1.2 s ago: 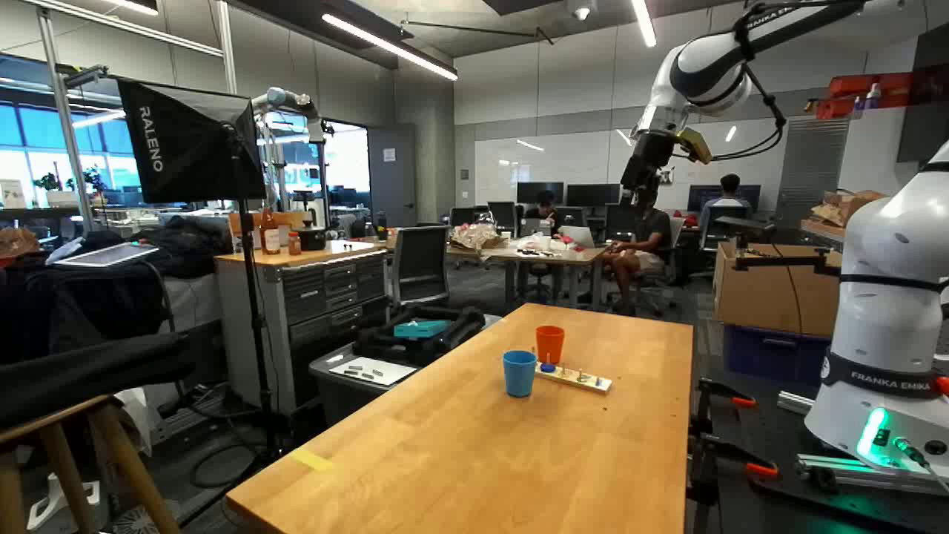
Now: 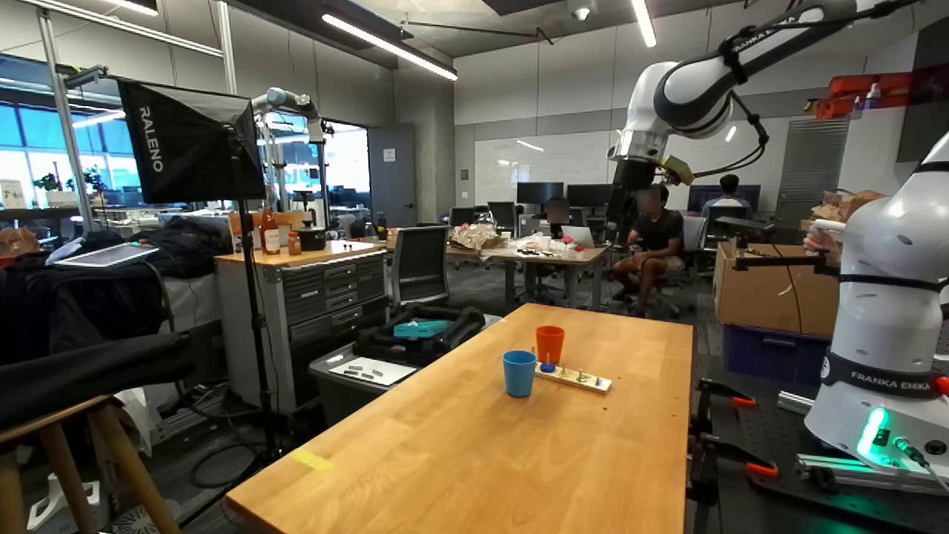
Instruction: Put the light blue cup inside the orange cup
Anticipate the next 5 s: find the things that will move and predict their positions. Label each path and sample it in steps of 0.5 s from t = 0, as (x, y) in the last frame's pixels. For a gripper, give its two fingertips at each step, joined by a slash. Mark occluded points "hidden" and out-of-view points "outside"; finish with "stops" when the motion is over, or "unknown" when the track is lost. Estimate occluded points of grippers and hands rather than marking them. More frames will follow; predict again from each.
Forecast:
light blue cup: (519, 374) (519, 374) (519, 374) (519, 374) (519, 374) (518, 374) (518, 374) (521, 343) (530, 315) (546, 307) (553, 311)
gripper: (622, 241)/(611, 240) (593, 293)/(583, 303) (564, 327)/(550, 343) (534, 346)/(516, 364) (517, 358)/(498, 377) (513, 380)/(503, 391) (510, 385)/(509, 386) (509, 360)/(508, 361) (521, 320)/(519, 321) (544, 317)/(543, 317) (549, 323)/(549, 324)

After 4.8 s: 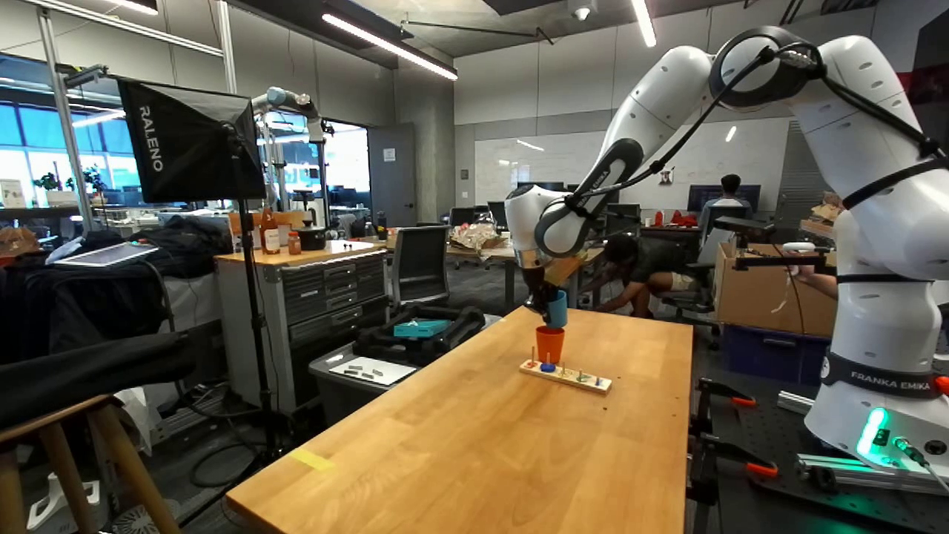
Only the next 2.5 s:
light blue cup: (553, 309) (552, 315) (552, 328) (552, 340) stops
gripper: (549, 319)/(548, 320) (547, 326)/(547, 327) (547, 323)/(541, 329) (546, 313)/(531, 327) (546, 295)/(530, 305) (546, 279)/(531, 288)

